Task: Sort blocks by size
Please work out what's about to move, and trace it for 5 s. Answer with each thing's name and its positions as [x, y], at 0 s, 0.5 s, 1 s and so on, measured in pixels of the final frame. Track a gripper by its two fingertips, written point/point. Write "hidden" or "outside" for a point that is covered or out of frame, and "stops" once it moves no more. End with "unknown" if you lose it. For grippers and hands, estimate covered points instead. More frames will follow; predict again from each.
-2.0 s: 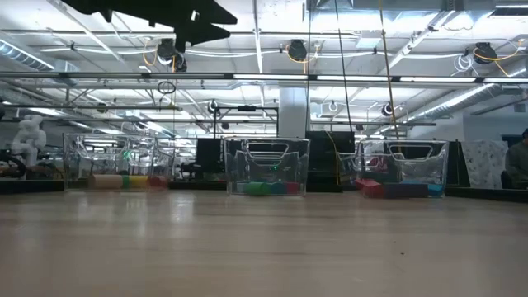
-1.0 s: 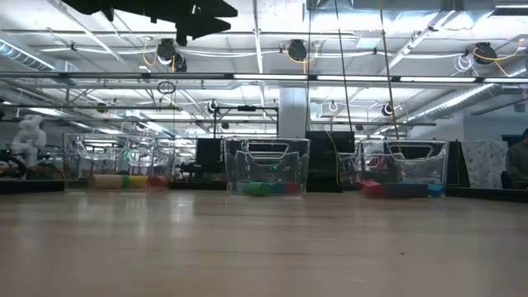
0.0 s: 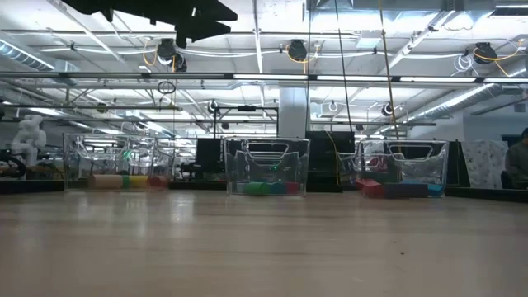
blue cylinder block: hidden hidden hidden [475, 86] [321, 16] [293, 14] [285, 26] [285, 29] [218, 63] [177, 107] [141, 148]
robot's left gripper: [232, 29]/[238, 17] [232, 31]/[238, 19] [231, 38]/[237, 28] [241, 43]/[236, 34] [259, 10]/[242, 13] [287, 12]/[274, 20] [300, 12]/[289, 20] [297, 23]/[293, 26] [228, 66]/[230, 67] [169, 111]/[175, 113] [146, 148]/[153, 150]
robot's right gripper: outside outside outside [464, 86]/[487, 125] outside/[326, 48] outside/[292, 53] [274, 6]/[284, 57] [275, 3]/[286, 61] [324, 105]/[345, 128] [325, 124]/[344, 138] [334, 129]/[351, 144]

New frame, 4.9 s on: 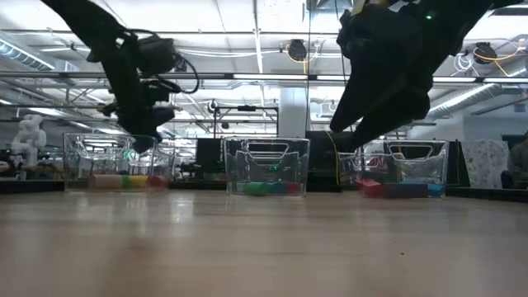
blue cylinder block: [144, 143] [132, 168] [130, 177] [130, 181] stops
robot's left gripper: [149, 144]/[156, 146] [139, 169]/[147, 171] [133, 172]/[144, 173] [157, 126]/[166, 123] [196, 71]/[199, 61] [206, 14]/[206, 14] [184, 12]/[184, 12] [167, 26]/[167, 26] [168, 42]/[168, 42] [168, 41]/[167, 41] [165, 51]/[165, 51]
robot's right gripper: [333, 129]/[350, 144] [333, 129]/[351, 144] [334, 129]/[351, 144] [329, 127]/[348, 139] [313, 108]/[329, 112] [274, 57]/[274, 57] [313, 7]/[313, 7] outside [395, 26]/[395, 26] [414, 32]/[414, 32] [417, 34]/[417, 34]

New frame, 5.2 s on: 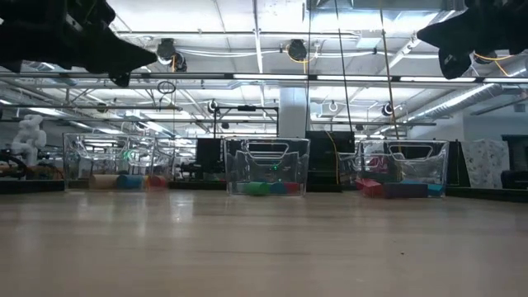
robot's left gripper: [158, 55]/[158, 55] [144, 59]/[144, 59] [143, 78]/[143, 78] [141, 78]/[141, 78] [141, 81]/[141, 81] [141, 83]/[141, 83] [141, 87]/[140, 86] [137, 73]/[137, 72] stops
robot's right gripper: [417, 35]/[417, 35] [417, 38]/[417, 38] [421, 34]/[421, 34] [417, 52]/[417, 52] [412, 72]/[412, 72] [411, 84]/[411, 84] [411, 91]/[411, 91] [417, 81]/[417, 81] [418, 84]/[418, 84] [416, 76]/[416, 76] [416, 77]/[416, 77]

